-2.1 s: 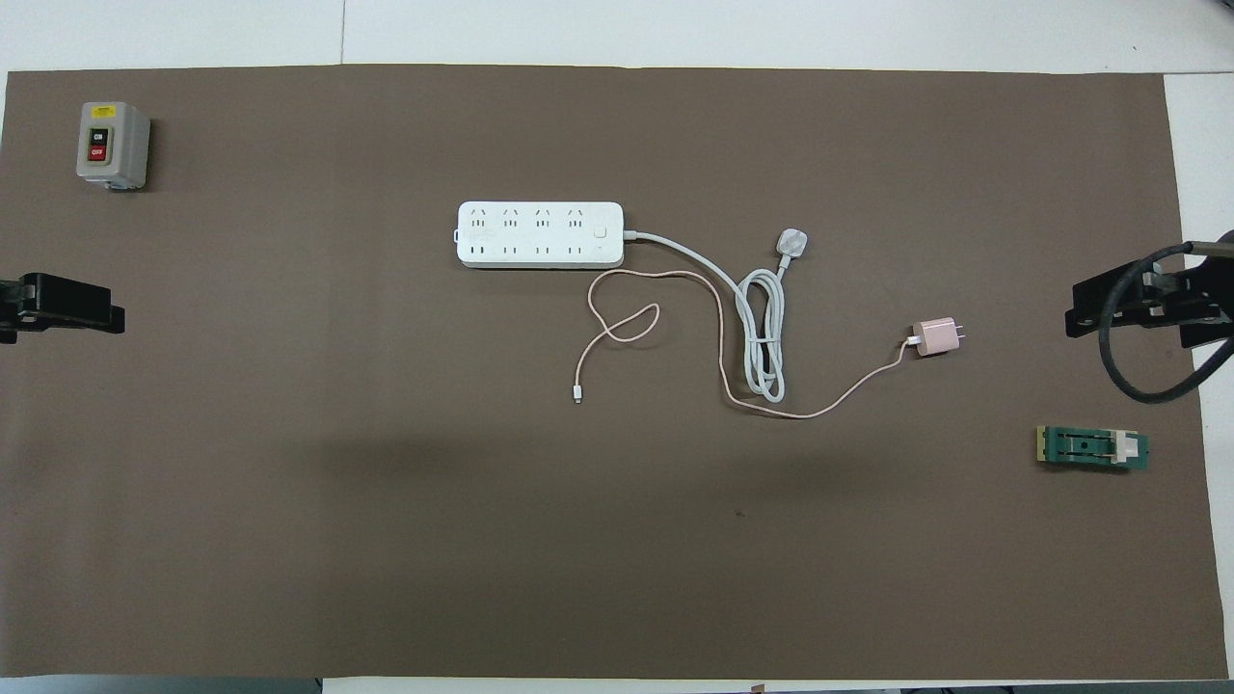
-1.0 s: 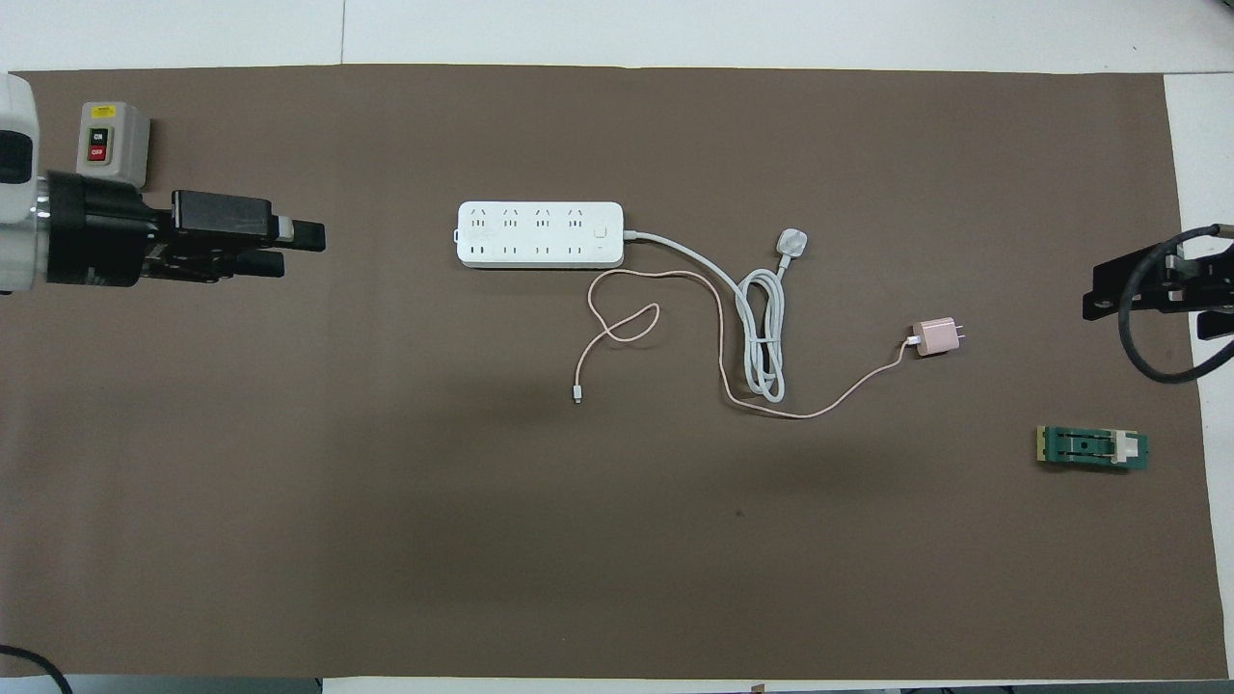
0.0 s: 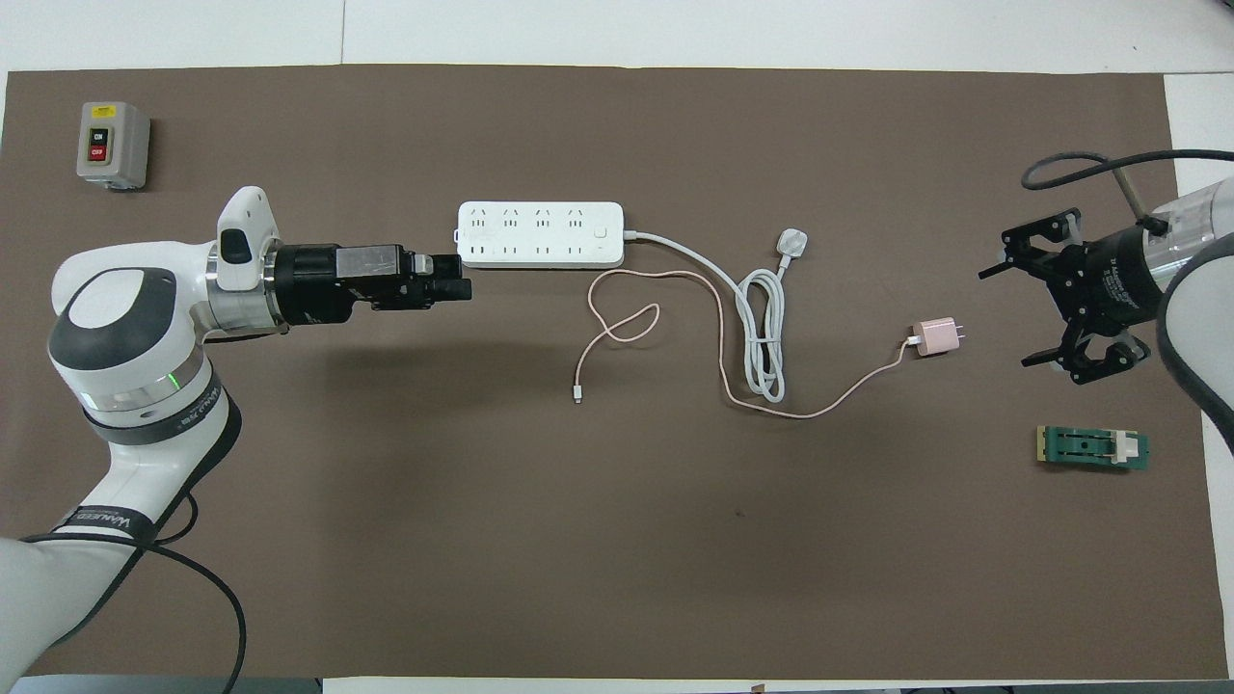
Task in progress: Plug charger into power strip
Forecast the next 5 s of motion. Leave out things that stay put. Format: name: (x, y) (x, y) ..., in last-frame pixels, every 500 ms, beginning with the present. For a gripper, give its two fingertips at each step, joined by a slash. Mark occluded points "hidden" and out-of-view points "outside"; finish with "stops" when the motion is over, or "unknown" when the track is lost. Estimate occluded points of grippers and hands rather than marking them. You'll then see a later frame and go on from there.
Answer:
pink charger with cable: (937, 335) (937, 335) (937, 335) (937, 335) (937, 335) (937, 335) (938, 336) (939, 339) (930, 312) (858, 277) (726, 268)
robot's left gripper: (462, 270)/(473, 290) (514, 321)/(524, 338) (510, 316)/(522, 331) (498, 307)/(513, 321) (477, 300)/(497, 314) (470, 297)/(491, 312) (456, 288)/(479, 303) stops
robot's right gripper: (1022, 356)/(984, 277) (1012, 364)/(988, 286) (994, 375)/(969, 303) (972, 370)/(943, 305) (963, 350)/(937, 285) (961, 360)/(937, 297) (956, 368)/(932, 307) (942, 354)/(930, 323) (927, 323)/(915, 290) (831, 289)/(823, 251) (731, 288)/(726, 246)

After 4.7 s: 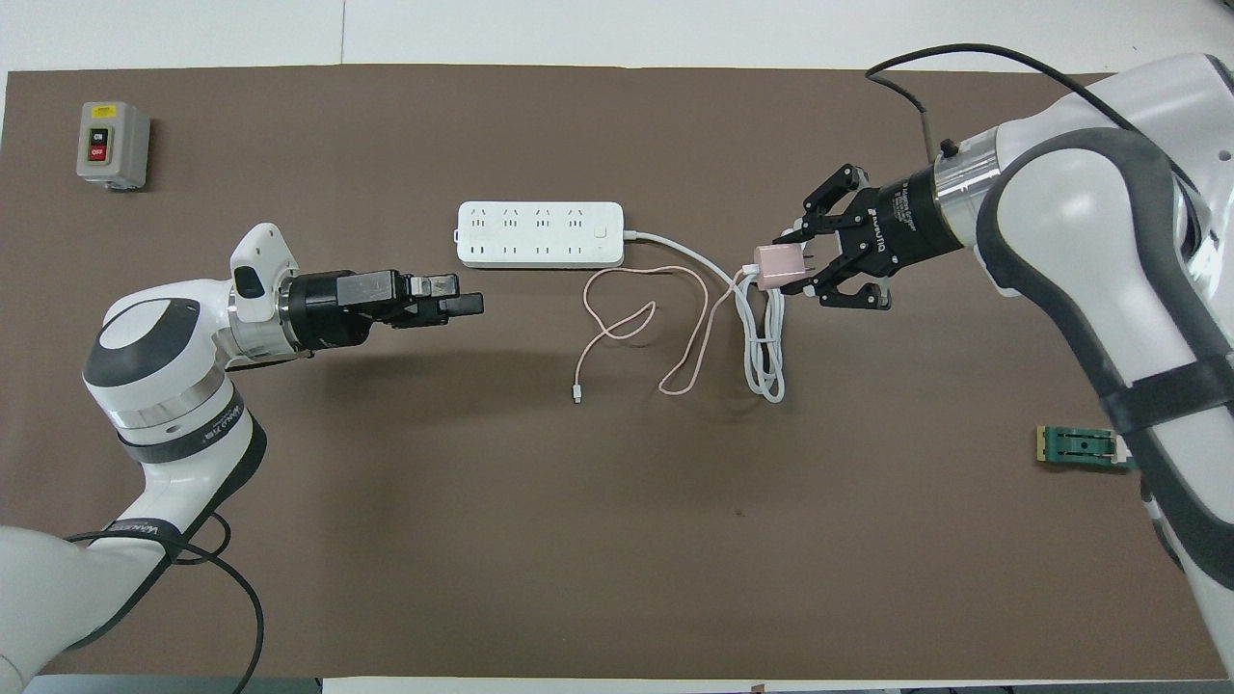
pink charger with cable: (781, 264) (687, 270) (594, 276) (543, 290) (526, 309) (526, 310) (526, 309) (522, 305) (499, 296) (418, 297) (366, 306)
robot's left gripper: (454, 282)/(478, 298) (457, 280)/(480, 300) (476, 277)/(494, 298) (500, 276)/(516, 298) (500, 275)/(516, 297) (502, 275)/(516, 296) (518, 281)/(522, 289) (518, 281)/(522, 289) (496, 270)/(497, 276) (408, 263)/(398, 271) (367, 280)/(350, 288)
robot's right gripper: (786, 287)/(779, 247) (689, 290)/(686, 248) (596, 299)/(597, 256) (548, 313)/(552, 271) (532, 332)/(535, 291) (532, 333)/(535, 292) (533, 331)/(536, 290) (535, 335)/(539, 285) (556, 338)/(564, 255) (648, 316)/(644, 231) (796, 325)/(754, 249)

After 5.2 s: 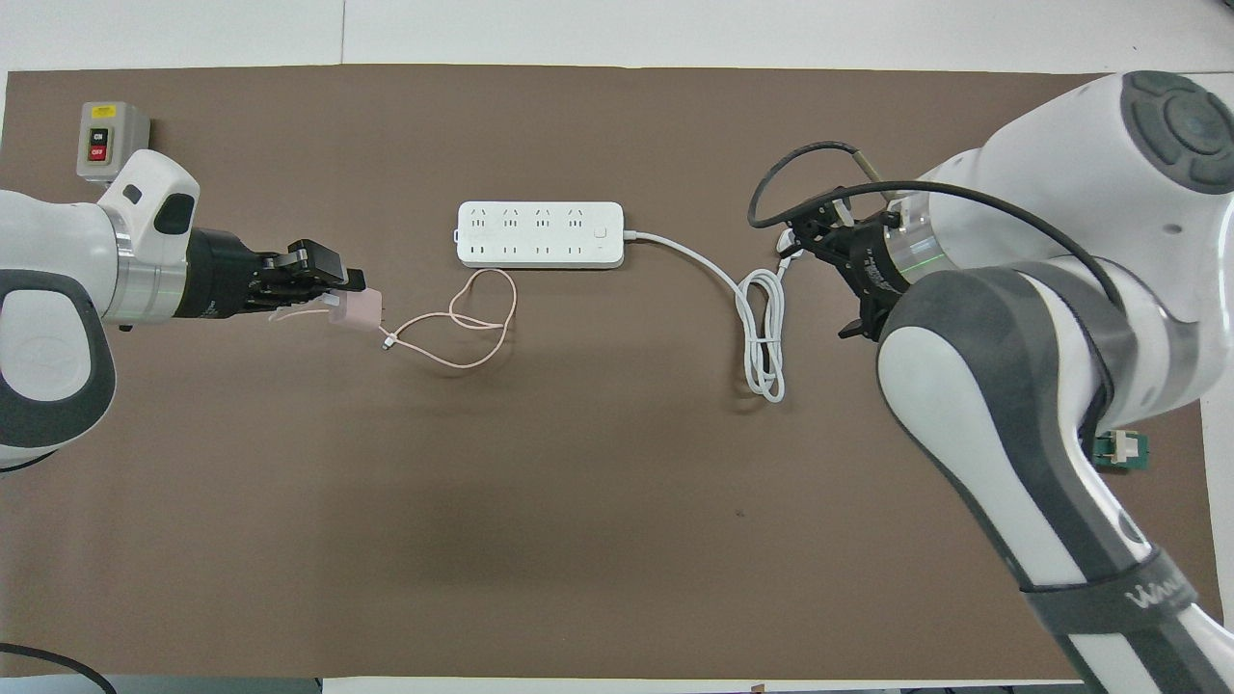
pink charger with cable: (359, 308) (327, 299) (323, 302) (310, 292) (318, 273) (376, 240) (414, 220) (424, 207) (451, 206) (453, 207) (452, 219)
robot's left gripper: (357, 278)/(339, 287) (314, 267)/(295, 283) (317, 271)/(298, 287) (286, 253)/(269, 276) (282, 253)/(272, 281) (347, 223)/(342, 252) (392, 201)/(390, 226) (403, 191)/(403, 215) (430, 190)/(429, 213) (442, 196)/(441, 220) (424, 201)/(423, 224)
robot's right gripper: (844, 325)/(792, 253) (1008, 339)/(927, 286) (1023, 347)/(939, 293) (1047, 340)/(958, 299) (1118, 334)/(1023, 311) (1127, 333)/(1031, 313) (1137, 332)/(1040, 314) (1135, 331)/(1038, 315) (1151, 324)/(1050, 318) (1142, 303)/(1041, 300) (1142, 303)/(1041, 300)

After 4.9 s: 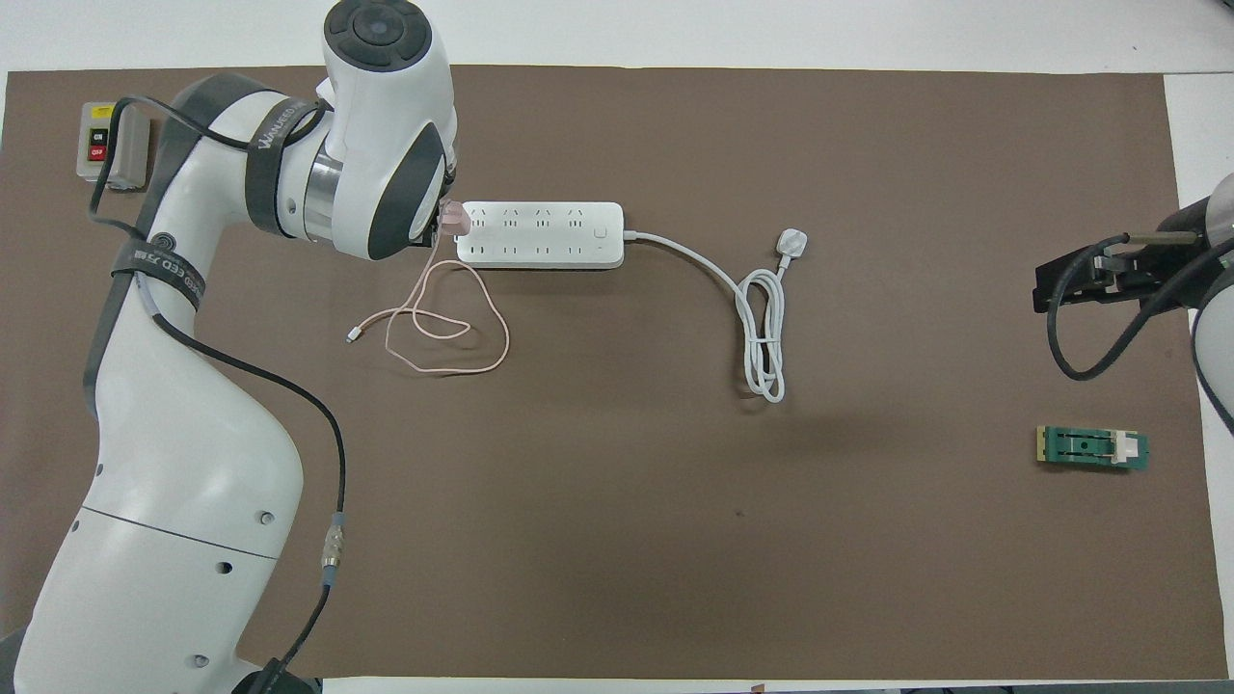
pink charger with cable: (451, 218) (457, 221) (461, 226) (463, 226) (470, 235) stops
robot's left gripper: (428, 202)/(428, 225) (433, 205)/(433, 228) (437, 211)/(437, 234) (440, 209)/(440, 232) (446, 218)/(446, 240) stops

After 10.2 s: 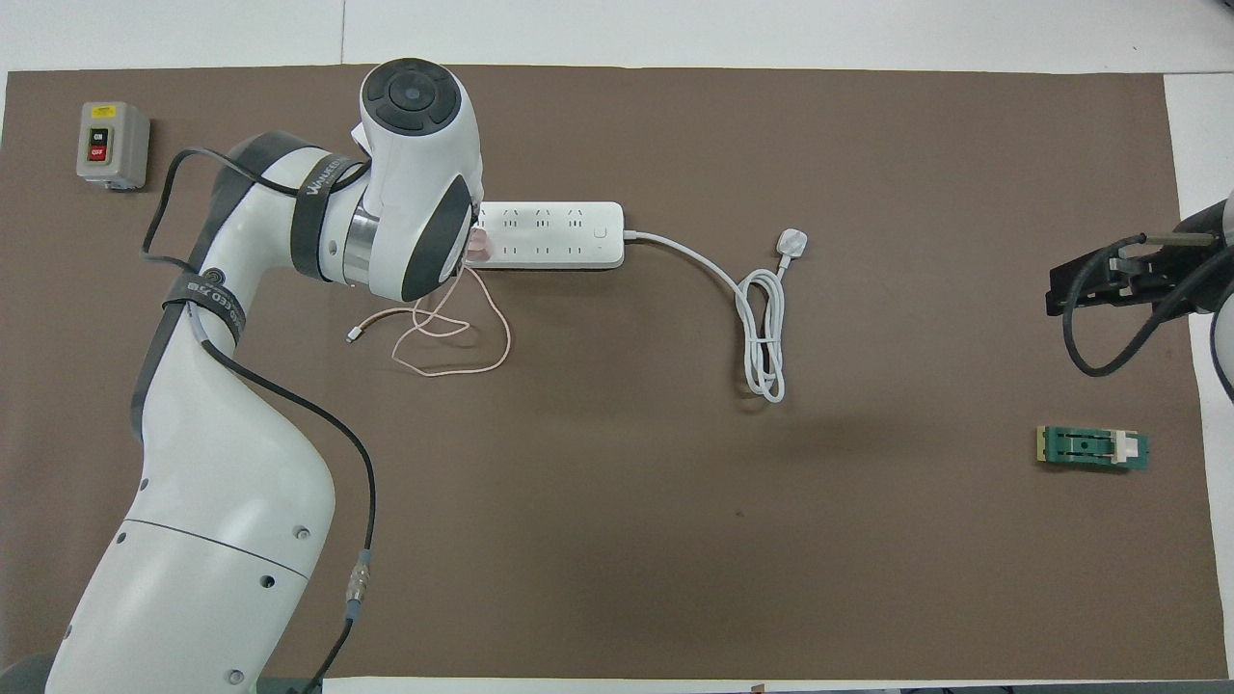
robot's left gripper: (455, 229)/(454, 251) (456, 229)/(454, 251) (457, 229)/(455, 251) (455, 229)/(454, 251) (456, 231)/(455, 253) (456, 231)/(455, 253) (454, 214)/(448, 270) (401, 182)/(385, 259) (265, 163)/(209, 237) (138, 180)/(53, 240) (84, 292)/outside

